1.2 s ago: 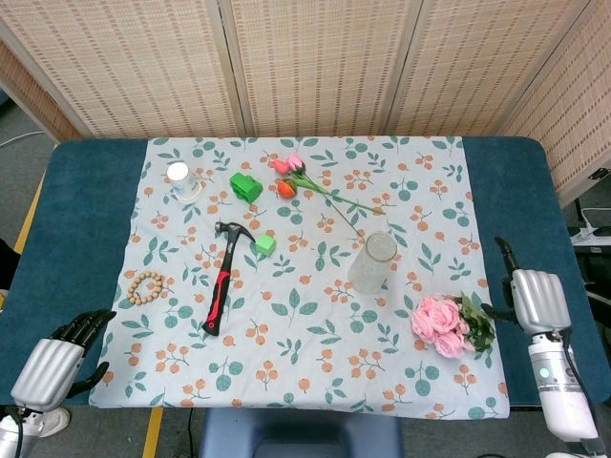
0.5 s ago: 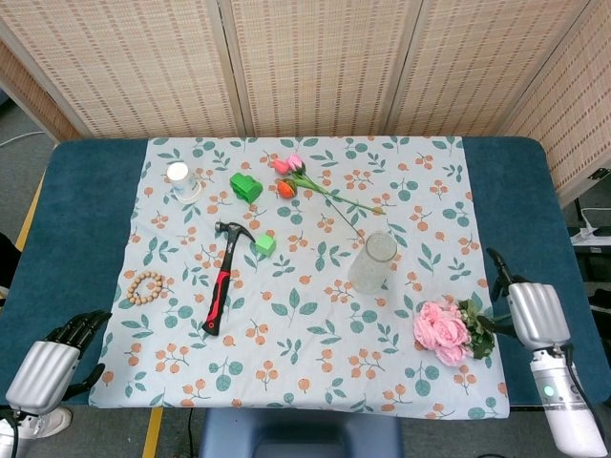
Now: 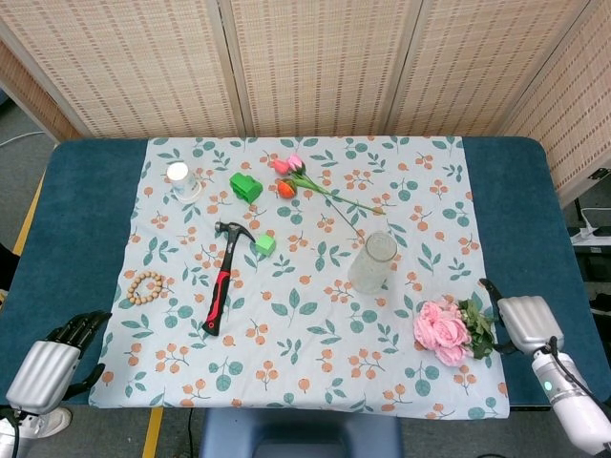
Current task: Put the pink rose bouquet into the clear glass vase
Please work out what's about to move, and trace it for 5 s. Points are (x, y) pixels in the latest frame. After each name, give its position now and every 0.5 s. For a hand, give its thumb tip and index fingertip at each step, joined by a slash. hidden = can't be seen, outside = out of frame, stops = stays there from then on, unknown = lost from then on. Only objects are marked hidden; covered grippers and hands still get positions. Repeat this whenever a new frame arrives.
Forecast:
pink rose bouquet: (453, 331) (453, 330) (456, 318) (458, 300) (447, 259) (432, 240) (422, 241) (412, 238) (405, 230) (415, 229) (393, 232)
right robot hand: (491, 345)/(481, 280) (468, 345)/(449, 294) (474, 331)/(457, 292) (480, 307)/(464, 268) (464, 265)/(453, 223) (451, 248)/(441, 208) (441, 249)/(431, 210) (431, 246)/(421, 206) (424, 238)/(414, 199) (431, 239)/(425, 201) (421, 250)/(428, 190)

